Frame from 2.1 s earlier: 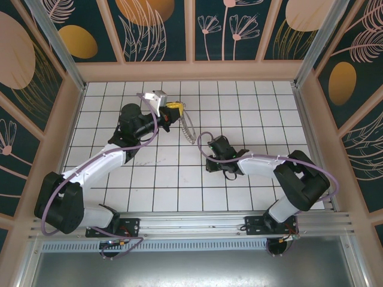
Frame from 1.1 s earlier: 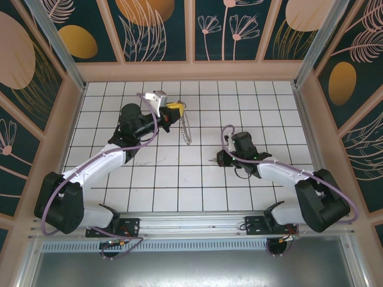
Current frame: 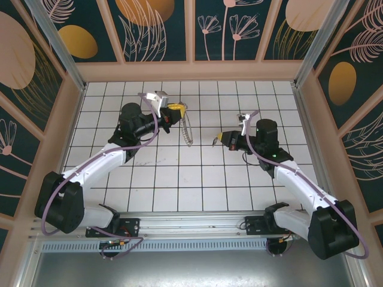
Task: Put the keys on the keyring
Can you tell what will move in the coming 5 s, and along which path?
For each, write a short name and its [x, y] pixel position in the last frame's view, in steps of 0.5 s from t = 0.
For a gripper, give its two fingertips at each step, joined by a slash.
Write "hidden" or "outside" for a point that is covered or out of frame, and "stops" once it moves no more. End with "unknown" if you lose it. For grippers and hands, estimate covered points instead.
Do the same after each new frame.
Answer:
large metal keyring with small rings: [187, 124] [194, 121] [201, 120] [203, 120] [205, 120] [205, 121] [207, 121] stops
key with black tag: [215, 141] [218, 121] [219, 109] [215, 109] [212, 110] [210, 111] [210, 111] [210, 111] [211, 112] [214, 113] [216, 115]
robot's left gripper: [183, 108]/[184, 108] [192, 103]/[192, 104] [200, 101]/[201, 101] [205, 102]/[205, 102] [207, 105]/[207, 105] stops
robot's right gripper: [219, 135]/[219, 135] [222, 112]/[222, 112] [224, 102]/[224, 102] [222, 102]/[222, 102] [216, 103]/[216, 103] [213, 103]/[213, 103] [213, 103]/[213, 103] [212, 103]/[212, 103] [215, 103]/[215, 103] [217, 104]/[217, 104] [219, 104]/[219, 104]

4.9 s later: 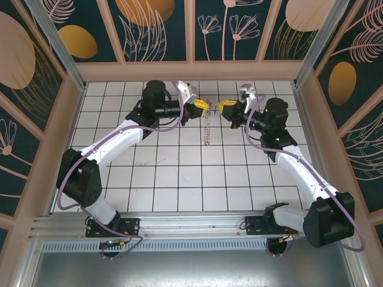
large metal keyring with small rings: [207, 123] [204, 124] [201, 127] [200, 127] [199, 127] [198, 127] [197, 127] [197, 127] [197, 127] [197, 128] [201, 129]
key with black tag: [216, 111] [218, 132] [219, 149] [216, 160] [212, 159] [211, 157] [211, 157] [211, 155] [215, 145] [219, 134] [219, 125]
robot's left gripper: [207, 107]/[207, 107] [204, 109]/[204, 109] [200, 111]/[200, 111] [198, 111]/[198, 111] [198, 111]/[198, 111] [198, 110]/[198, 111] [198, 112]/[198, 112] [197, 112]/[198, 112] [197, 112]/[198, 112] [197, 112]/[198, 112] [201, 111]/[201, 111]
robot's right gripper: [219, 104]/[219, 104] [222, 121]/[222, 121] [224, 145]/[224, 145] [223, 157]/[223, 157] [219, 155]/[220, 155] [215, 152]/[221, 153] [215, 155]/[220, 157] [216, 156]/[220, 157] [215, 154]/[215, 154] [223, 127]/[223, 127] [224, 116]/[224, 116]

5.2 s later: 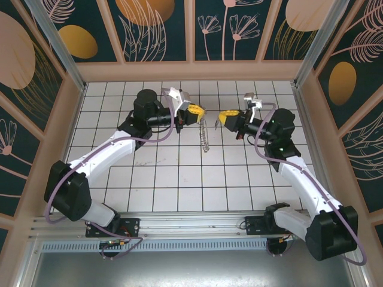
large metal keyring with small rings: [204, 129] [206, 130] [209, 131] stops
robot's left gripper: [203, 112]/[203, 112] [207, 113]/[207, 114] [209, 114]/[209, 114] [209, 115]/[210, 115] [209, 113]/[209, 113] [209, 113]/[209, 114] [210, 114]/[210, 114] [211, 111]/[211, 112] [212, 113]/[212, 114] [212, 113]/[212, 113] [212, 110]/[212, 110]
robot's right gripper: [220, 115]/[220, 115] [215, 112]/[215, 112] [213, 110]/[213, 110] [212, 110]/[212, 110] [215, 111]/[215, 111] [215, 112]/[215, 112] [215, 115]/[215, 115] [225, 115]/[228, 111] [225, 111]/[229, 106] [225, 108]/[228, 103] [218, 109]/[219, 106]

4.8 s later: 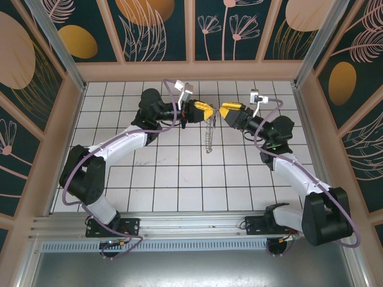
large metal keyring with small rings: [210, 129] [209, 129] [210, 126] [208, 121] [207, 114] [206, 113] stops
key with black tag: [214, 121] [214, 120] [214, 118] [213, 115] [212, 108] [211, 106] stops
robot's left gripper: [212, 111]/[212, 111] [212, 109]/[212, 109] [211, 108]/[211, 109] [210, 105]/[210, 106] [193, 88]/[196, 93] [199, 91]/[201, 96] [201, 94]/[202, 98] [203, 94]/[203, 97] stops
robot's right gripper: [221, 108]/[223, 105] [216, 110]/[217, 107] [215, 109]/[215, 107] [214, 106]/[214, 106] [215, 93]/[215, 93] [210, 96]/[210, 96] [209, 96]/[209, 96] [209, 95]/[209, 95] [208, 94]/[208, 94] stops

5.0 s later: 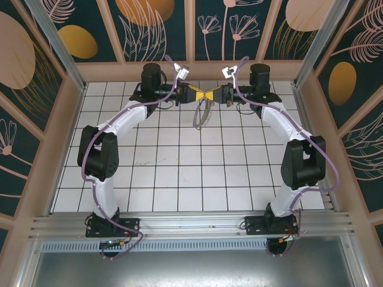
large metal keyring with small rings: [203, 112] [202, 110] [204, 113] [213, 121] [211, 118] [205, 110] [208, 111] [205, 109] [199, 109] [202, 108] [207, 107]
robot's left gripper: [203, 94]/[203, 94] [203, 92]/[203, 93] [203, 93]/[203, 93] [208, 99]/[208, 100] [206, 96]/[206, 96] [204, 92]/[204, 92] [204, 91]/[204, 91] [204, 90]/[204, 90] [203, 90]/[203, 90] [203, 90]/[203, 90] [199, 85]/[200, 87]
robot's right gripper: [206, 95]/[206, 95] [206, 93]/[206, 93] [206, 93]/[206, 93] [220, 91]/[222, 90] [216, 91]/[218, 90] [211, 92]/[213, 90] [209, 94]/[210, 93] [208, 93]/[209, 93] [207, 92]/[207, 92] [207, 91]/[207, 91] [211, 86]/[211, 86]

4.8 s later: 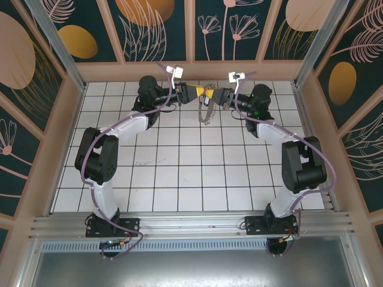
large metal keyring with small rings: [207, 105] [207, 110] [207, 114] [205, 114] [202, 111] [204, 117] [201, 115] [204, 113] [203, 111] stops
robot's left gripper: [201, 88]/[202, 89] [200, 83]/[202, 85] [201, 90]/[203, 92] [201, 90]/[203, 92] [202, 92]/[203, 93] [202, 94]/[203, 94] [203, 97]/[203, 97] [204, 97]/[204, 97] [203, 94]/[203, 94] stops
robot's right gripper: [207, 91]/[207, 91] [210, 90]/[210, 90] [206, 96]/[206, 96] [206, 96]/[206, 96] [206, 96]/[206, 96] [205, 95]/[205, 95] [205, 98]/[206, 97] [207, 101]/[208, 100] [208, 105]/[210, 103] [209, 101]/[211, 98] [209, 101]/[211, 99]

